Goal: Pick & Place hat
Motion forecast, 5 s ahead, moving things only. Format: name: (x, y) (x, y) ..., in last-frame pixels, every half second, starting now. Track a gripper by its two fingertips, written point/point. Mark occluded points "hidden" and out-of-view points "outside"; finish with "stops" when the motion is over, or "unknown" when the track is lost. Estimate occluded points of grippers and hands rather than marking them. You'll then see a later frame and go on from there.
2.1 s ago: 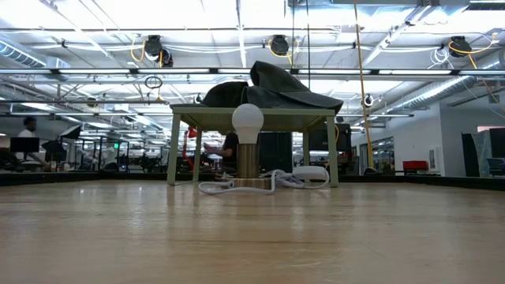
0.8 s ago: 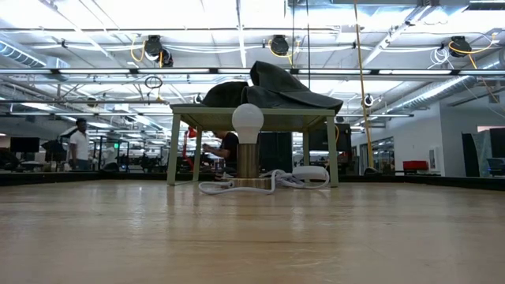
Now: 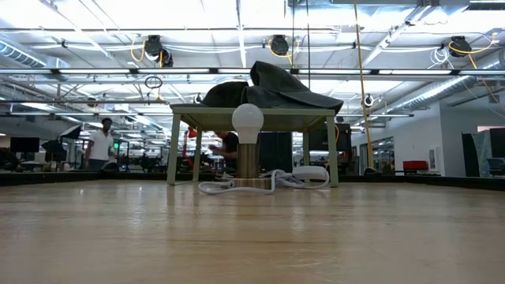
dark baseball cap: hidden hidden hidden (310, 4) (290, 10) (278, 19) (260, 26) (241, 33) (221, 41) (202, 48) (212, 69)
robot's right gripper: outside outside outside outside outside outside outside outside outside (208, 5)/(208, 6) (213, 31)/(213, 32)

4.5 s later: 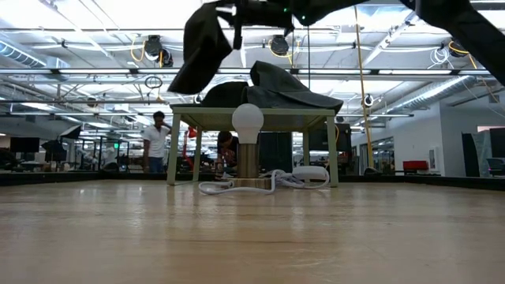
dark baseball cap: (202, 48) (212, 69) (216, 78) (219, 85) (220, 86) (220, 88) stops
robot's right gripper: (208, 5)/(208, 6) (213, 31)/(213, 32) (220, 47)/(220, 49) (228, 66)/(228, 67) (226, 62)/(229, 69) (232, 59)/(239, 73) (246, 46)/(254, 59) (237, 36)/(241, 44) (237, 67)/(237, 67) (235, 85)/(235, 85) (243, 49)/(246, 54)

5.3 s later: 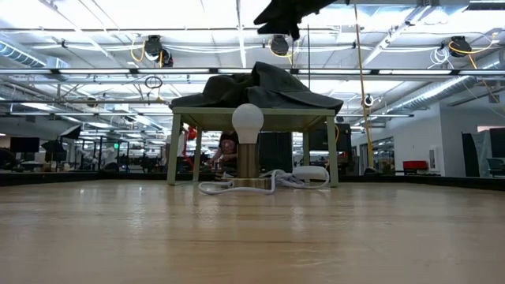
robot's left gripper: outside outside outside outside (155, 10)/outside (138, 30)/(133, 18) (131, 48)/(126, 37) (135, 72)/(134, 63) (134, 92)/(134, 83) stops
robot's right gripper: (253, 27)/(256, 35) (281, 4)/(283, 16) (326, 18)/(325, 29) (356, 59)/(353, 69) (368, 84)/(363, 93) (368, 114)/(368, 121) (369, 122)/(373, 128) (377, 137)/(384, 141) (391, 158)/(399, 160) (384, 146)/(392, 148) (384, 145)/(392, 148)

